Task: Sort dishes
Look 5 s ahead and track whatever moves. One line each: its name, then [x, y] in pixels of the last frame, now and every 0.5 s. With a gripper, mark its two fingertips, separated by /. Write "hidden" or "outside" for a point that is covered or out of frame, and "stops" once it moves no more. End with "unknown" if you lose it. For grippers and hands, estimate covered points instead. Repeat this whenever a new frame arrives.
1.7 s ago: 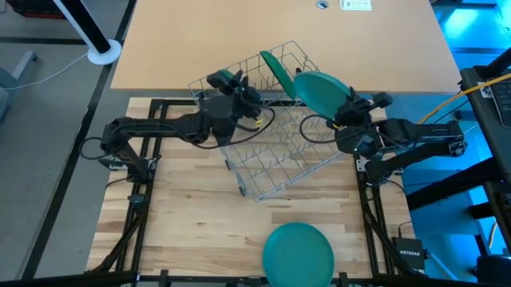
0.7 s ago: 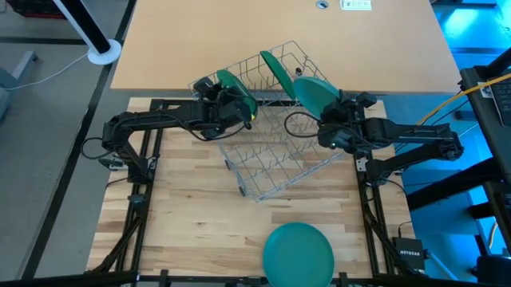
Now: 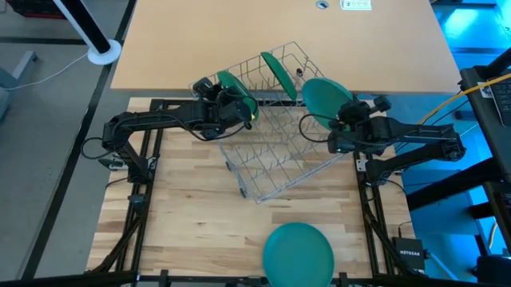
dark green plate: [238, 95] [237, 97] [237, 98] [234, 100] stops
teal plate: [328, 104] [323, 111] [319, 117] [316, 119] [313, 121] [312, 122] [311, 123] [310, 124] stops
robot's left gripper: [221, 81]/[225, 85] [221, 81]/[225, 85] [221, 81]/[225, 85] [220, 81]/[225, 85] [220, 81]/[225, 85] [220, 81]/[225, 85] [220, 81]/[225, 85] [227, 87]/[231, 91] [236, 91]/[238, 94] stops
robot's right gripper: [352, 97]/[352, 97] [341, 103]/[342, 103] [332, 113]/[333, 113] [330, 119]/[332, 117] [328, 137]/[335, 131] [329, 141]/[336, 135] [324, 139]/[331, 133] [325, 143]/[332, 137] [325, 145]/[332, 139] [323, 152]/[334, 142] [319, 152]/[330, 141]

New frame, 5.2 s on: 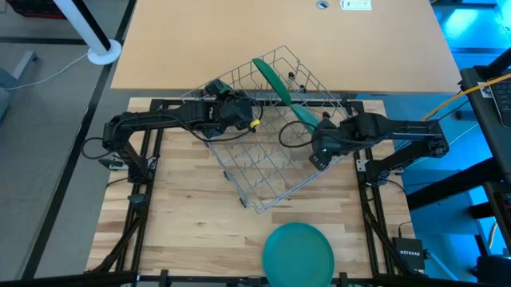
robot's left gripper: [235, 91]/[238, 94] [227, 96]/[229, 99] [230, 115]/[233, 118] [242, 160]/[244, 164] [249, 187]/[251, 191] [252, 192]/[254, 196] stops
robot's right gripper: [318, 154]/[329, 143] [319, 170]/[328, 158] [306, 207]/[307, 191] [309, 229]/[309, 214] [313, 224]/[316, 210] [310, 227]/[312, 214] [307, 231]/[310, 218] [307, 231]/[309, 221] [308, 228]/[308, 225] [306, 224]/[306, 223] [308, 219]/[308, 218]

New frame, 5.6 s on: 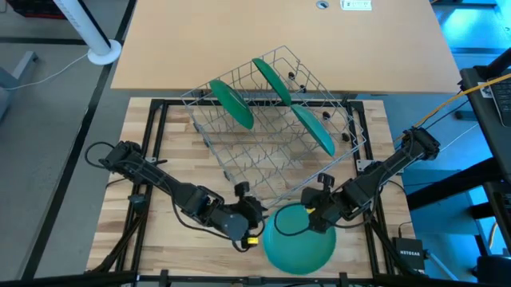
teal plate: [299, 238] [299, 238] [298, 237] [296, 233] [290, 224] [286, 221] [284, 219] [284, 217] [283, 211] [287, 170] [279, 138]
robot's left gripper: [268, 209]/[268, 214] [270, 205]/[270, 210] [272, 211]/[272, 218] [279, 195]/[282, 207] [280, 193]/[283, 204] [282, 190]/[282, 191] [282, 190]/[283, 190] [281, 189]/[281, 190] [280, 185]/[281, 186] [284, 152]/[284, 153] [276, 119]/[276, 120]
robot's right gripper: [308, 203]/[308, 203] [309, 203]/[309, 203] [308, 202]/[308, 202] [305, 199]/[305, 198] [301, 190]/[301, 190] [299, 187]/[299, 187] [296, 193]/[297, 188] [293, 201]/[294, 191] [307, 192]/[306, 179] [335, 150]/[334, 136] [344, 140]/[344, 127]

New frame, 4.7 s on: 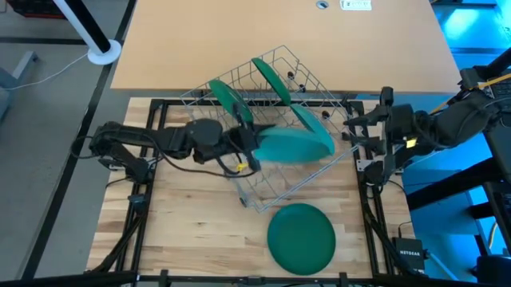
teal plate: [290, 145] [271, 133] [270, 133] [275, 132] [279, 132] [282, 132] [285, 136] [288, 142] [288, 144] stops
robot's left gripper: [277, 130]/[277, 131] [277, 125]/[277, 126] [283, 137]/[283, 137] [288, 131]/[287, 131] [291, 140]/[291, 140] [292, 139]/[292, 139] [295, 136]/[294, 137] [296, 139]/[296, 139] [299, 150]/[297, 151] [302, 157]/[298, 160] [304, 162]/[299, 166]
robot's right gripper: [343, 138]/[343, 125] [342, 145]/[342, 132] [333, 151]/[333, 138] stops

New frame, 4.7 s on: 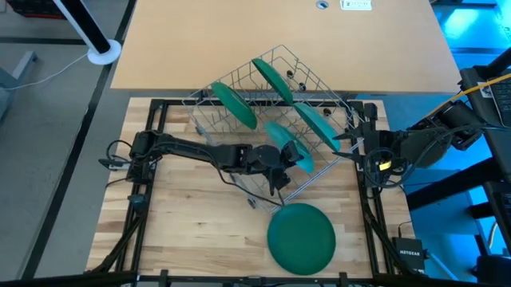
dark green plate: [301, 239] [301, 239] [301, 239] [301, 239] [301, 239] [301, 239] [301, 239] [301, 240] [300, 247] [303, 254] [310, 263]
robot's left gripper: [303, 158]/[298, 162] [303, 163]/[298, 168] [299, 176]/[296, 181] [289, 212]/[290, 223] [275, 250]/[278, 260] [264, 245]/[270, 251] [267, 237]/[273, 240] [265, 238]/[272, 241] [268, 232]/[273, 234] [272, 235]/[272, 235] [282, 246]/[282, 246]
robot's right gripper: [333, 153]/[333, 140] [333, 153]/[333, 140] [333, 154]/[332, 141] [330, 175]/[328, 163] [318, 207]/[314, 195] [320, 215]/[317, 203] [321, 216]/[317, 204] [320, 215]/[317, 203] [320, 215]/[317, 203] [321, 215]/[317, 203] [327, 222]/[322, 211]

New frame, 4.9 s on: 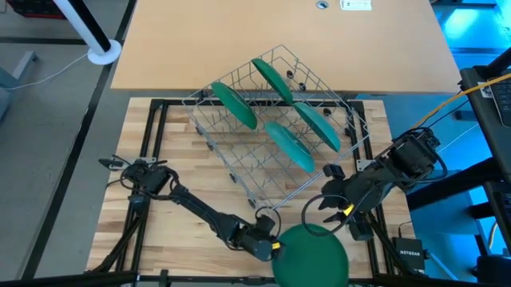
dark green plate: [310, 261] [309, 272] [308, 282] [294, 245] [277, 195] [258, 163] [243, 150] [238, 148] [238, 152] [239, 156] [248, 162]
robot's left gripper: [280, 242]/[280, 242] [283, 265]/[283, 265] [297, 276]/[297, 276] [276, 225]/[276, 225] [244, 172]/[244, 172] [248, 151]/[248, 151] [240, 142]/[240, 142] [245, 146]/[245, 146] [247, 150]/[247, 150] [252, 156]/[252, 156] [263, 163]/[263, 163]
robot's right gripper: [325, 220]/[320, 209] [348, 213]/[340, 201] [373, 172]/[364, 161] [378, 167]/[369, 156] [374, 171]/[366, 160] [365, 178]/[358, 166] [359, 174]/[353, 161] [353, 167]/[349, 155] stops

